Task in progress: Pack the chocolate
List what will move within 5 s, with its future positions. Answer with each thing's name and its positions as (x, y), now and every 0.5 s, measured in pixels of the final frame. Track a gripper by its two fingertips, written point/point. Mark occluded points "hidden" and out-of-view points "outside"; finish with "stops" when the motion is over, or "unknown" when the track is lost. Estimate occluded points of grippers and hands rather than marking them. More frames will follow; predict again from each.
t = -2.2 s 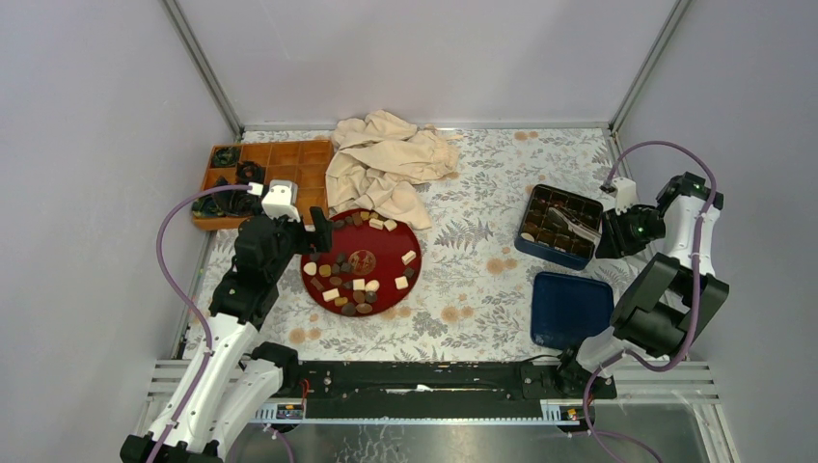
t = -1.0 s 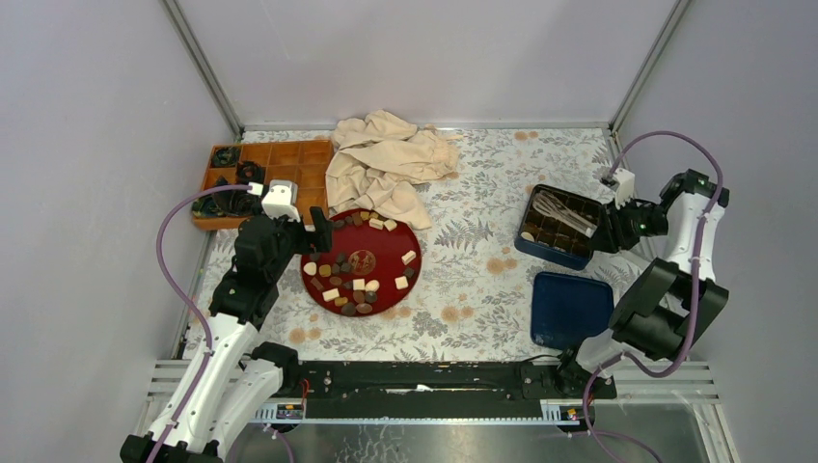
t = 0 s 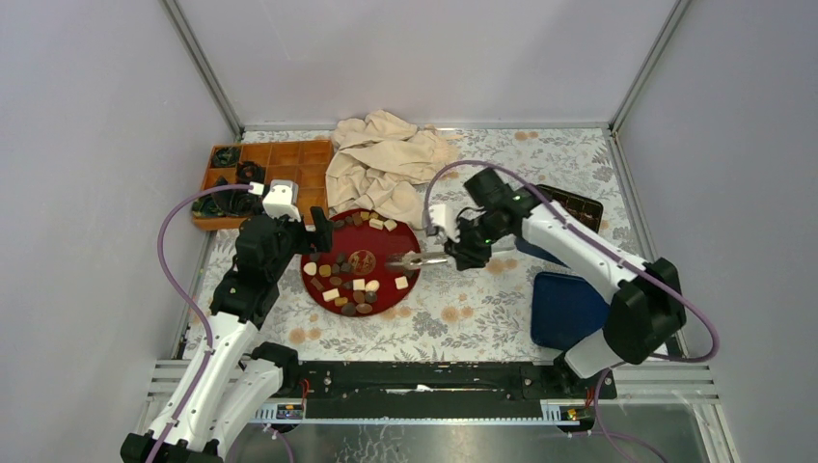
metal tongs: (452, 257) (435, 266) (425, 273) (422, 275) (438, 260) (514, 238) (595, 239) stops
dark chocolate piece: (371, 297) (371, 297) (371, 297) (370, 295) (383, 271) (455, 230) (543, 219) (548, 229) (547, 232) (545, 236) (543, 238)
robot's right gripper: (459, 267)/(458, 258) (440, 280)/(439, 270) (436, 286)/(435, 274) (432, 286)/(430, 276) (437, 273)/(436, 264) (523, 237)/(527, 229) (605, 259)/(611, 253) stops

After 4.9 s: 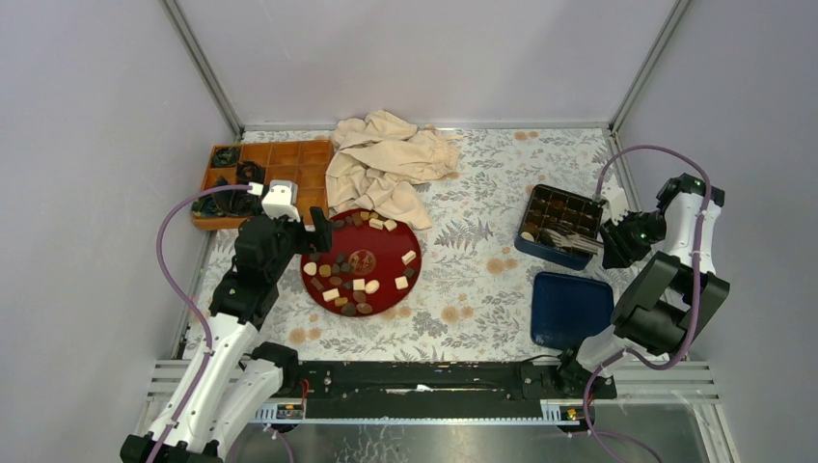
metal tongs: (593, 247) (596, 230) (526, 230) (485, 242) (447, 253) (425, 248) (417, 258) (419, 267) stops
robot's right gripper: (604, 265)/(611, 259) (600, 248)/(605, 242) (528, 245)/(531, 237) (469, 260)/(471, 251) (451, 267)/(452, 257) (434, 263)/(435, 253) (426, 272)/(427, 262) (430, 279)/(431, 267) (433, 284)/(434, 272) stops

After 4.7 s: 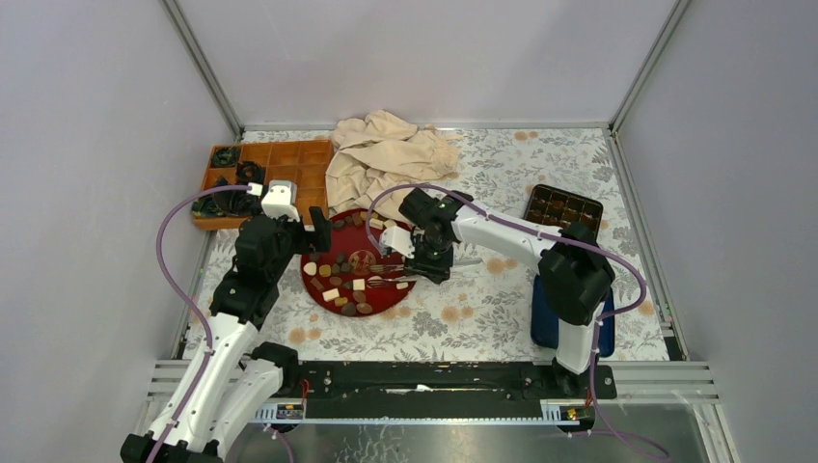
metal tongs: (423, 271) (426, 265) (445, 255) (533, 228) (599, 214) (617, 220) (613, 221) (612, 220) (601, 216) (535, 219) (448, 235)
oval white chocolate: (374, 279) (376, 272) (394, 258) (485, 211) (557, 186) (581, 195) (578, 198) (574, 203) (570, 210) (570, 210) hidden
robot's right gripper: (437, 282)/(438, 270) (437, 279)/(438, 269) (437, 269)/(438, 259) (501, 237)/(506, 229) (608, 235)/(617, 232) (617, 238)/(627, 234) (615, 239)/(624, 236) (612, 238)/(623, 235) (607, 237)/(619, 233) (525, 230)/(532, 220) (445, 255)/(448, 244)

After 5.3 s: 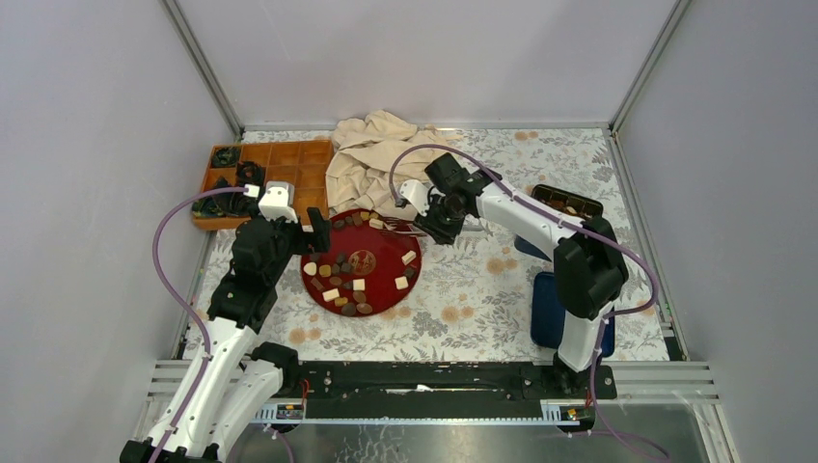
metal tongs: (437, 228) (422, 226) (419, 228) (416, 229) (427, 230) (507, 229) (586, 228) (610, 230) (609, 232) (608, 228) (578, 219)
rectangular white chocolate: (376, 224) (376, 224) (373, 225) (372, 227) (385, 226) (464, 216) (544, 205) (570, 208) (569, 214) (568, 219) (567, 223)
robot's right gripper: (439, 242)/(443, 231) (430, 238)/(434, 227) (427, 241)/(430, 231) (422, 239)/(425, 229) (421, 242)/(422, 237) (483, 229)/(486, 223) (605, 237)/(611, 234) (618, 250)/(624, 247) (618, 252)/(623, 250) (617, 251)/(627, 246) (586, 228)/(594, 223)

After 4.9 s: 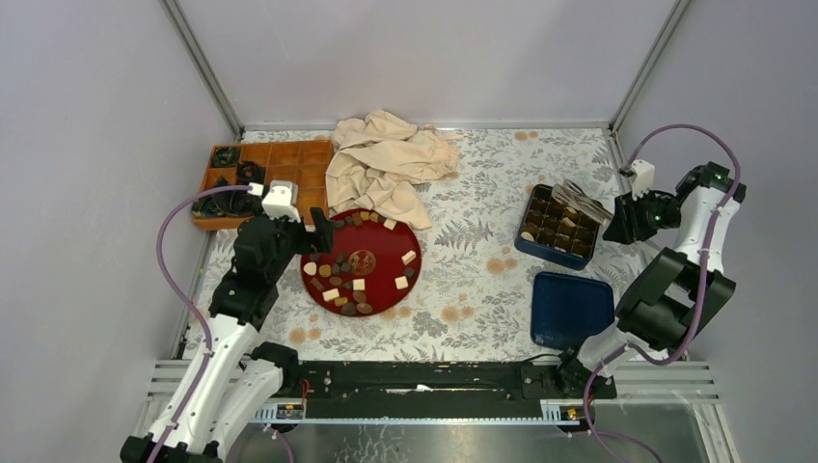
metal tongs: (607, 219) (499, 219) (446, 241) (427, 266) (418, 271) (412, 268) (425, 260) (527, 245) (607, 240) (615, 244) (615, 244)
square white chocolate: (359, 284) (359, 284) (359, 284) (359, 284) (358, 283) (357, 279) (364, 267) (473, 227) (561, 211) (575, 220) (577, 222)
robot's left gripper: (301, 218)/(337, 223) (335, 196)/(361, 199) (321, 164)/(312, 150) (300, 150)/(328, 148) (281, 191)/(315, 188) stops
robot's right gripper: (603, 236)/(612, 231) (499, 223)/(502, 214) (437, 270)/(436, 258) (437, 274)/(436, 261) (430, 284)/(429, 270) (422, 277)/(422, 268) (432, 269)/(431, 261) (522, 244)/(527, 237) (623, 262)/(631, 256) (628, 269)/(635, 263) (630, 266)/(636, 261)

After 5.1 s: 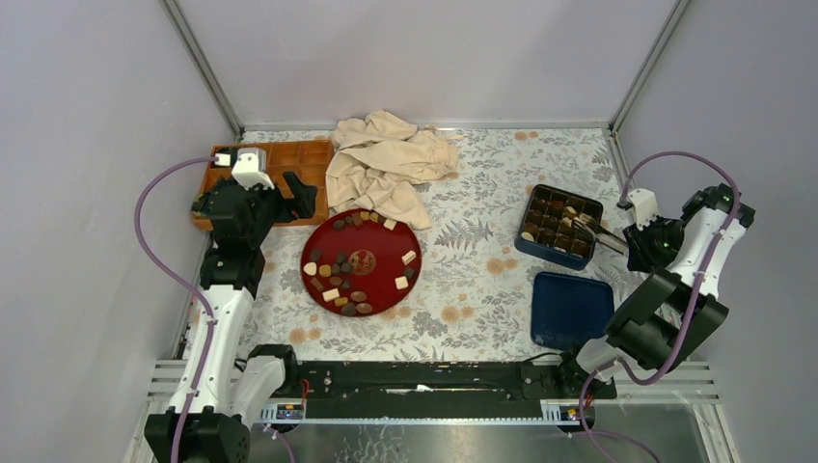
metal tongs: (615, 244) (615, 243) (609, 243) (606, 244) (612, 239) (607, 214) (599, 194) stops
dark chocolate piece: (542, 240) (542, 240) (542, 240) (542, 240) (542, 240) (542, 240) (542, 240) (542, 240) (542, 240) (538, 243) (508, 239)
oval white chocolate: (570, 210) (570, 210) (570, 210) (570, 210) (570, 210) (570, 210) (570, 210) (570, 210) (570, 211) (575, 219) (543, 212)
rectangular white chocolate: (567, 223) (567, 223) (567, 223) (567, 223) (567, 223) (567, 223) (567, 223) (567, 223) (567, 223) (569, 230) (538, 223)
square white chocolate: (578, 223) (578, 223) (568, 224) (565, 235) (565, 235) (565, 235) (565, 235) (565, 235) (565, 235) (563, 242) (531, 236)
blue compartment chocolate box: (559, 226) (559, 226) (559, 226) (559, 226) (559, 226) (559, 226) (559, 226) (559, 227) (559, 227) (559, 234) (527, 226)
robot's left gripper: (282, 188)/(317, 187) (282, 188)/(317, 187) (282, 188)/(317, 187) (283, 188)/(317, 187) (292, 190)/(325, 190) (387, 209)/(411, 211) (488, 210)/(509, 213) (513, 206)/(530, 210) (517, 209)/(524, 212) (521, 211)/(521, 211) (492, 205)/(492, 205)
robot's right gripper: (630, 266)/(637, 261) (630, 266)/(637, 261) (622, 265)/(629, 260) (622, 267)/(631, 260) (619, 260)/(627, 254) (595, 225)/(603, 222) (585, 209)/(592, 209) stops

